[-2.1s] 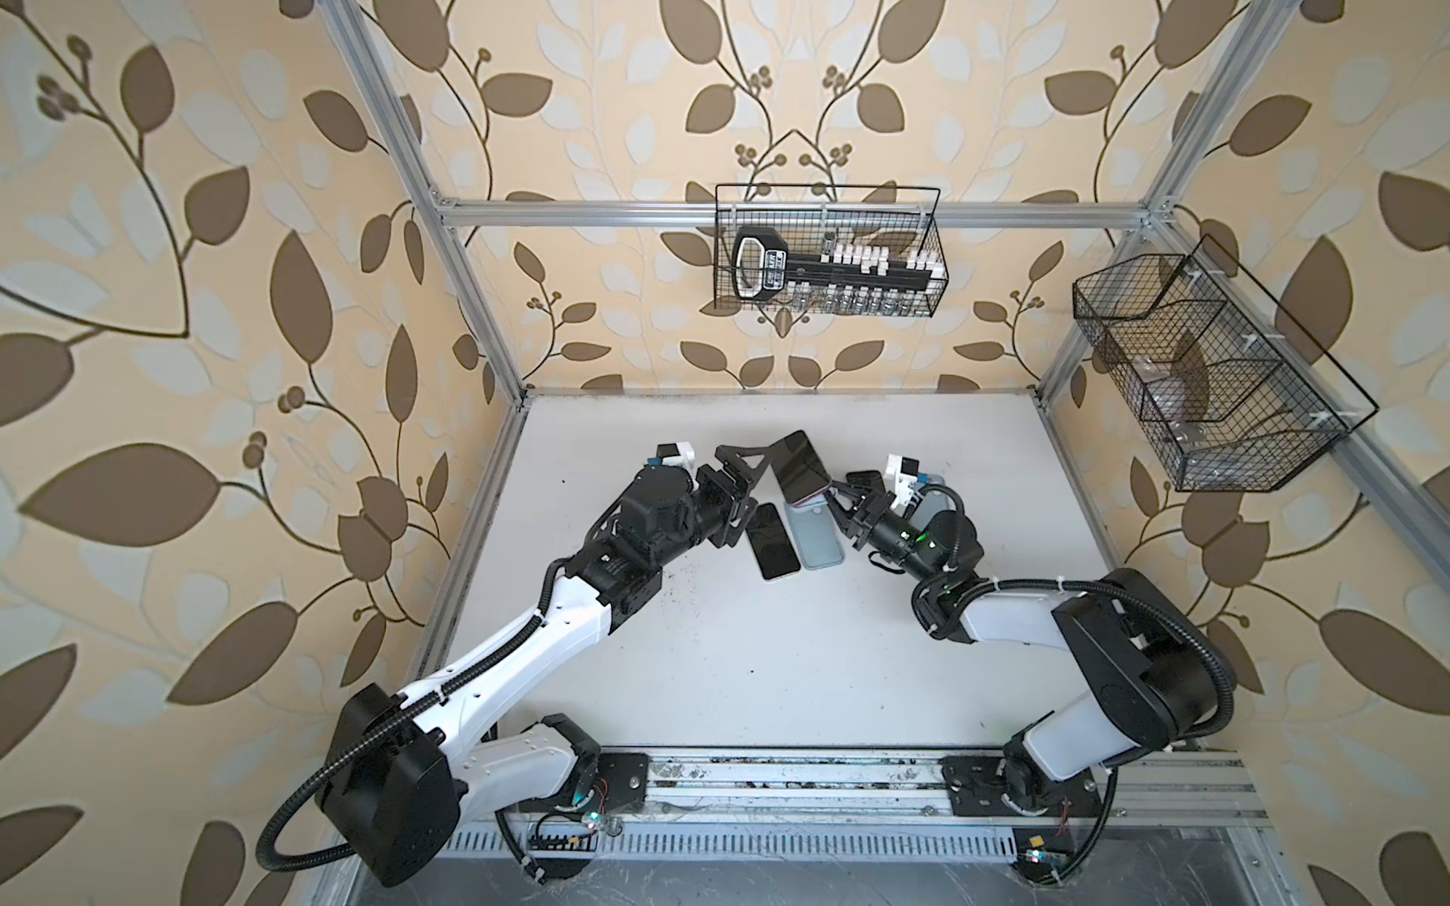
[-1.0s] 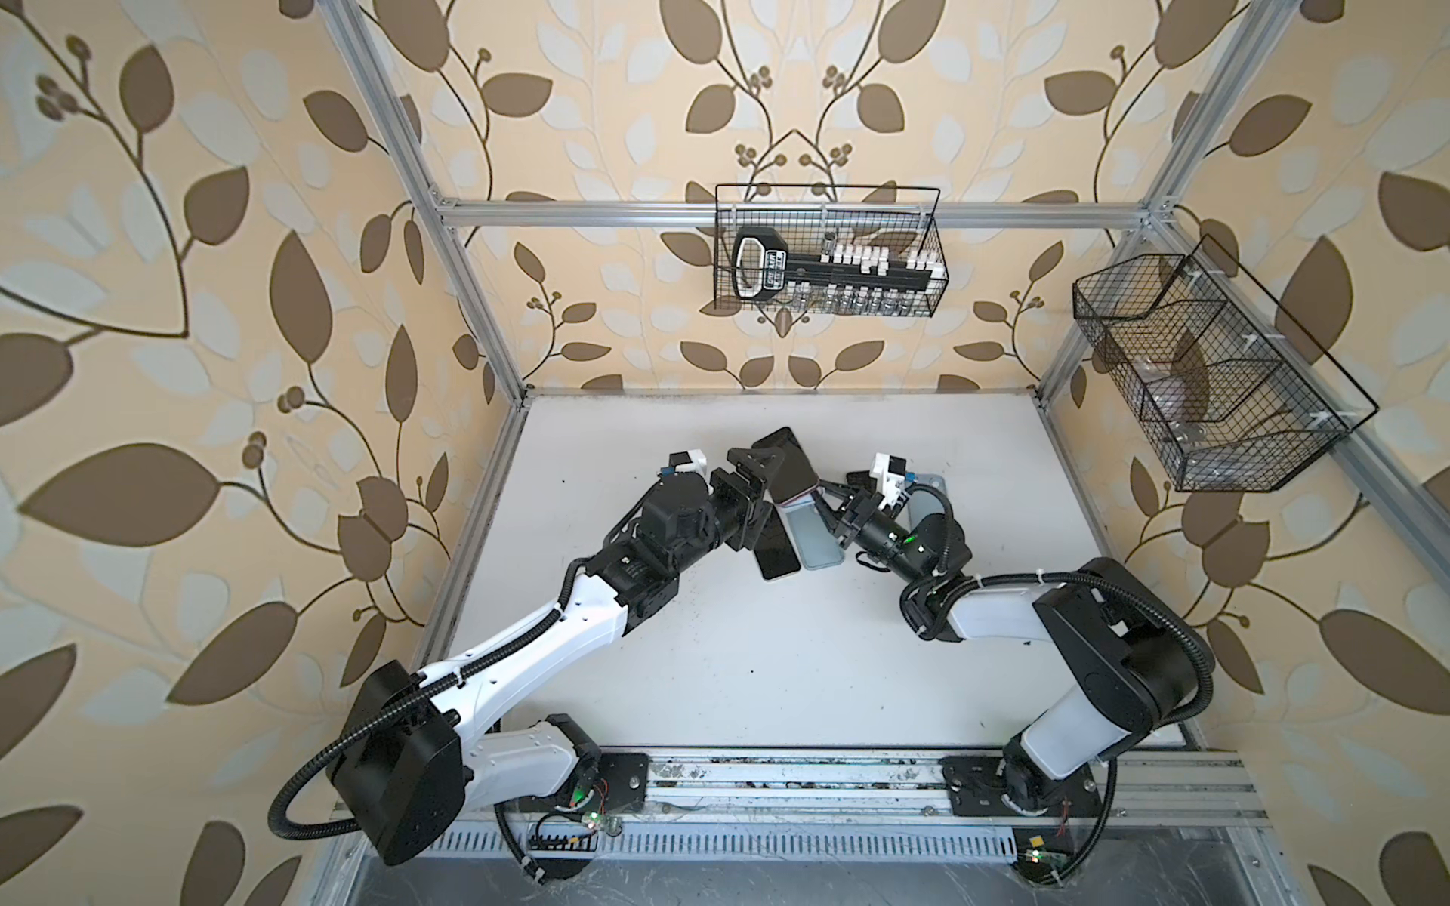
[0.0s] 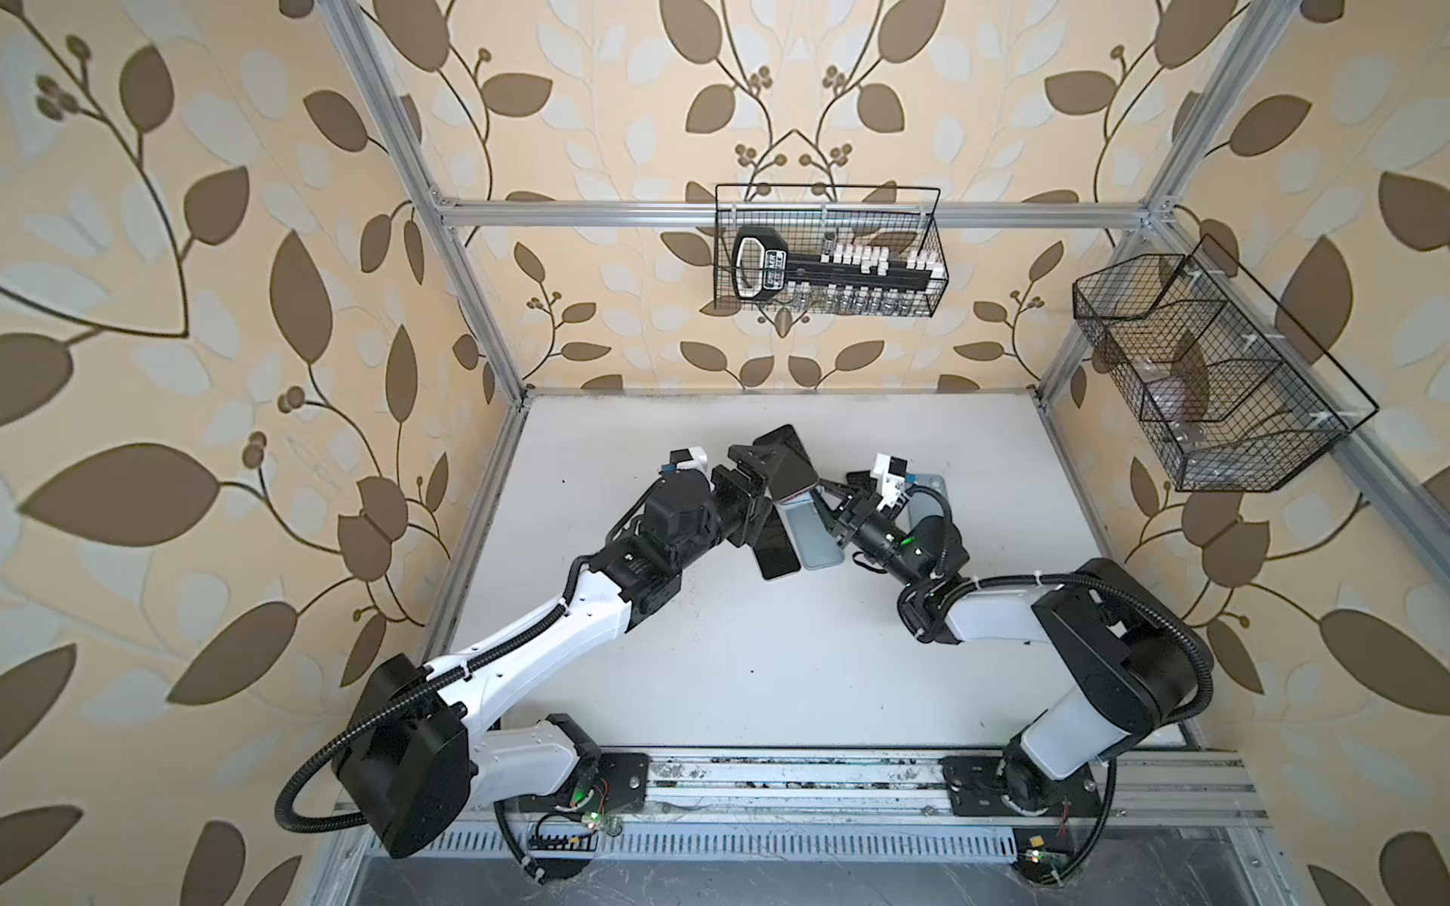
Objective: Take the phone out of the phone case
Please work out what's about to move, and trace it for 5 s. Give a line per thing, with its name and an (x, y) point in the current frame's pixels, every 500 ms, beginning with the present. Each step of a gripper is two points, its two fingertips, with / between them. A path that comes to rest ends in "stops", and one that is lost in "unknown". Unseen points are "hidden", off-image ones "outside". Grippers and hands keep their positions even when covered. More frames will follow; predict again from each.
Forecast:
black smartphone: (784, 462) (779, 464) (775, 467) (779, 464) (779, 476) (781, 475) (783, 471) (782, 472) (784, 472) (788, 467) (754, 468)
light blue phone case: (784, 464) (779, 467) (775, 469) (779, 467) (779, 478) (781, 477) (783, 473) (782, 474) (784, 477) (801, 482) (832, 523)
left gripper: (784, 448)/(773, 501) (791, 455)/(779, 503) (797, 462)/(786, 505) (804, 460)/(791, 503) (791, 480)/(784, 501) (788, 478)/(784, 499) (787, 479)/(782, 498) (784, 487)/(780, 501) (788, 488)/(783, 502) (789, 485)/(784, 499) (757, 487)/(753, 501)
right gripper: (818, 480)/(811, 494) (813, 482)/(807, 496) (809, 485)/(802, 498) (813, 485)/(807, 496) (809, 492)/(802, 503) (811, 492)/(803, 503) (813, 494)/(804, 504) (811, 496)/(802, 506) (812, 503)/(801, 511) (821, 510)/(811, 517) (851, 545)/(845, 553)

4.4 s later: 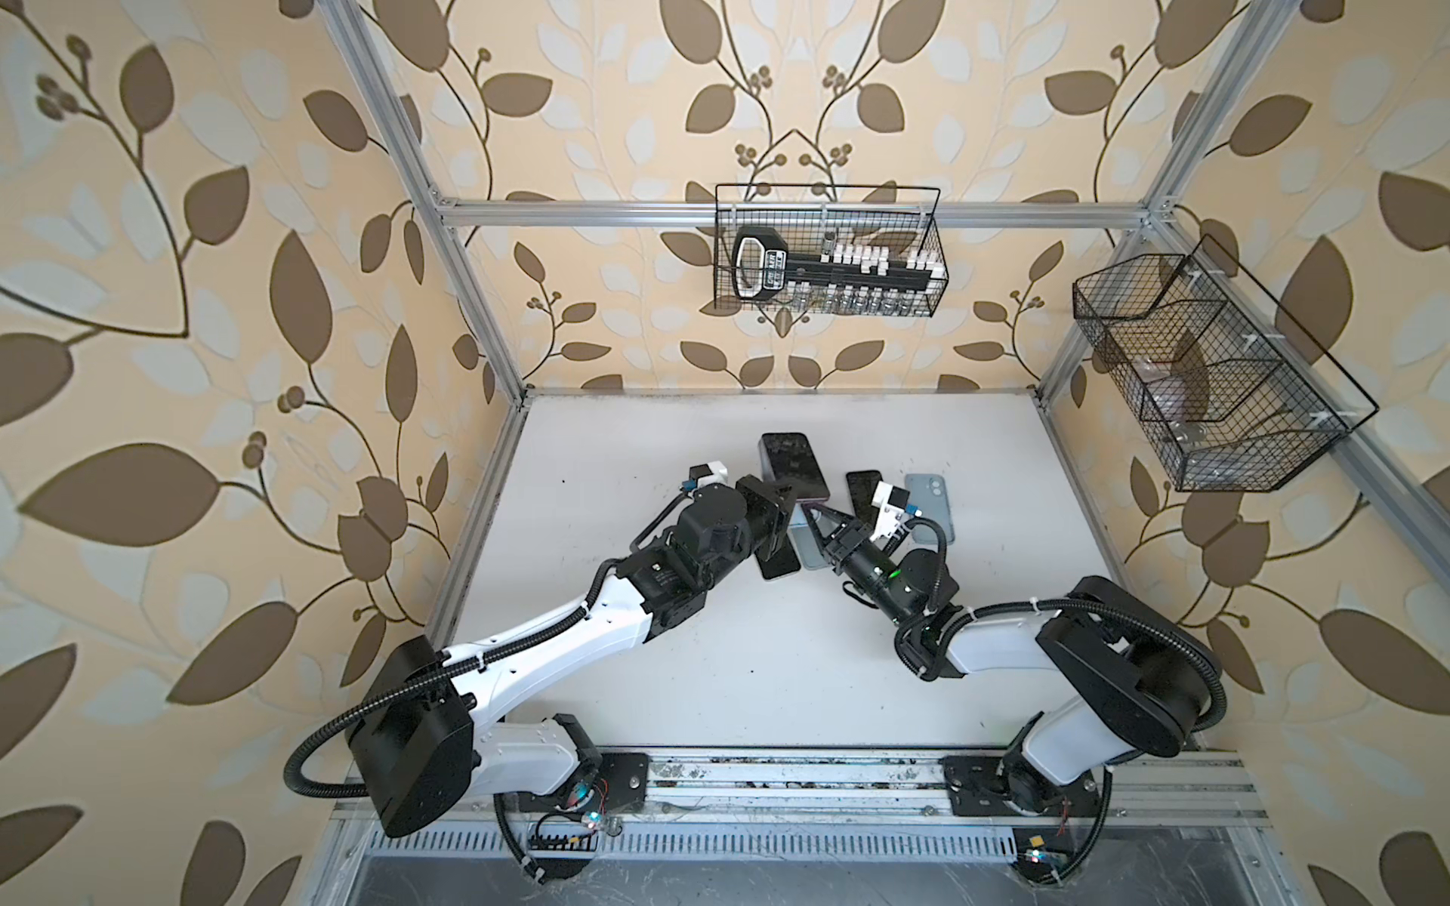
black smartphone: (795, 467) (761, 467) (727, 468) (702, 470) (711, 476) (719, 480) (715, 491) (710, 521) (710, 541) (711, 557) (711, 569)
light blue phone case: (795, 473) (826, 515) (857, 556) (882, 589) (886, 592) stops
left gripper: (795, 485)/(791, 498) (764, 486)/(759, 501) (732, 488)/(728, 503) (708, 491)/(703, 507) (713, 500)/(708, 514) (720, 502)/(716, 517) (717, 508)/(713, 524) (711, 537)/(706, 551) (709, 558)/(703, 570) (709, 576)/(701, 586) (709, 590)/(700, 599)
right gripper: (816, 503)/(804, 510) (845, 538)/(838, 546) (874, 572)/(872, 582) (898, 601)/(900, 612) (900, 603)/(902, 615) (903, 608)/(905, 619) (908, 604)/(910, 622) (896, 564)/(902, 596) (892, 553)/(899, 587) stops

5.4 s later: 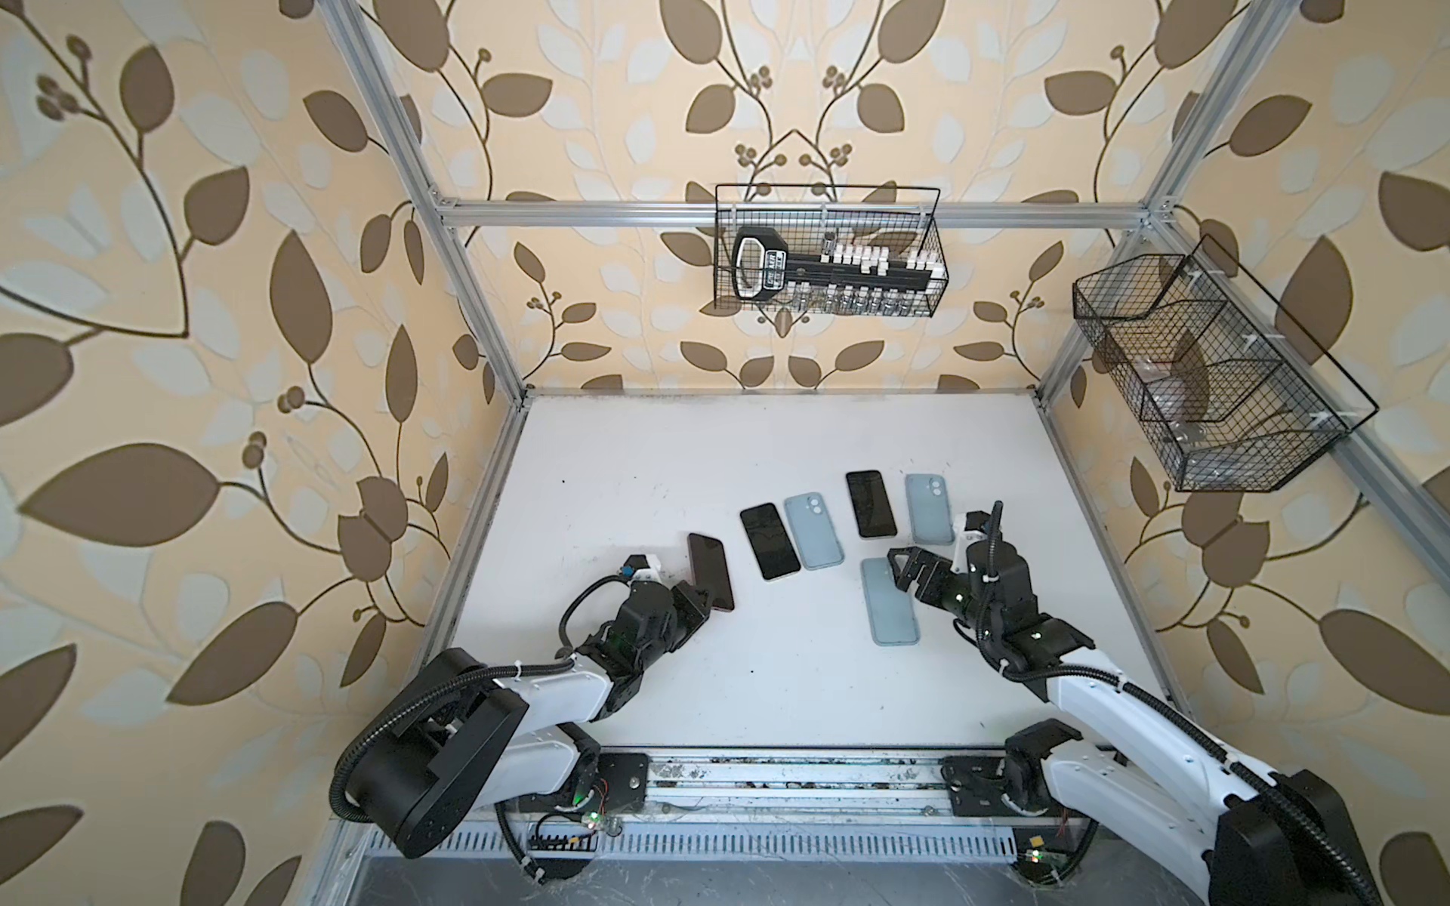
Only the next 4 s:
left gripper: (707, 593)/(698, 602) (711, 591)/(700, 602) (713, 591)/(702, 606) (710, 591)/(701, 611) (689, 511)/(673, 519) (635, 479)/(617, 485) (617, 509)/(600, 514) (618, 525)/(601, 529) (625, 521)/(606, 525)
right gripper: (890, 550)/(899, 584) (890, 550)/(899, 584) (890, 552)/(899, 586) (890, 553)/(899, 587) (907, 515)/(914, 549) (933, 489)/(936, 526) (940, 509)/(940, 549) (943, 525)/(943, 566) (939, 529)/(940, 570)

